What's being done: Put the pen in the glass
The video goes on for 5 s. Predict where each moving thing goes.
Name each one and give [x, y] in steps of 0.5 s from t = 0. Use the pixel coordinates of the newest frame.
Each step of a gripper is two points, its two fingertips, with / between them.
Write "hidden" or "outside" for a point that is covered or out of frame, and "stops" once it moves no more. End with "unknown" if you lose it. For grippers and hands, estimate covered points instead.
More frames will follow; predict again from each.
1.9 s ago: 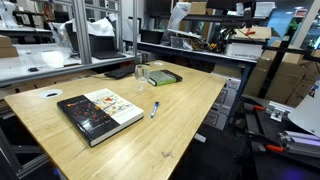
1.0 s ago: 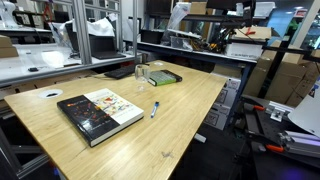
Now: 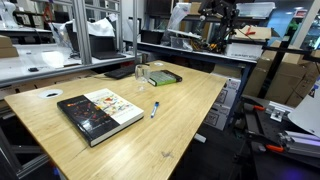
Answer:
gripper: [220, 37]/[203, 29] [216, 49]/[195, 46] [216, 54]/[195, 52] [210, 63]/[188, 61] [188, 75]/[164, 73] [175, 85]/[152, 83] [176, 86]/[153, 85] [177, 103]/[153, 100] [164, 99]/[142, 94] [161, 103]/[141, 100] [164, 100]/[145, 98]

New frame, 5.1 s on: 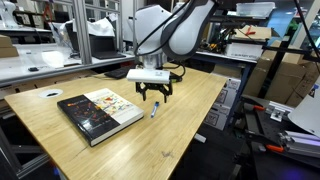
blue pen: [155, 109] [155, 109] [155, 109] [154, 109] [151, 102] [148, 87] [145, 72] [147, 59] [149, 57] [149, 57] [146, 54]
gripper: [164, 101]/[145, 100] [163, 109]/[144, 107] [162, 113]/[146, 111] [156, 115]/[149, 114] [153, 114]/[151, 114] [151, 96]/[149, 95] [143, 79]/[140, 79] [148, 65]/[145, 65] [150, 61]/[147, 60] [150, 62]/[147, 62] [148, 57]/[145, 56]

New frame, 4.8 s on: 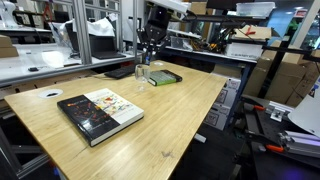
blue pen: [148, 57] [143, 51] [139, 54] [138, 56] [138, 59] [138, 60] [136, 58] [136, 53] [142, 59] [142, 63] [142, 72]
gripper: [149, 61]/[146, 60] [145, 52]/[142, 51] [140, 50]/[138, 49] [140, 54]/[138, 53] [136, 58]/[135, 57] [136, 57]/[134, 56] [135, 57]/[134, 56] [134, 49]/[133, 48] [141, 56]/[140, 55] [143, 60]/[139, 58] [146, 59]/[136, 52]

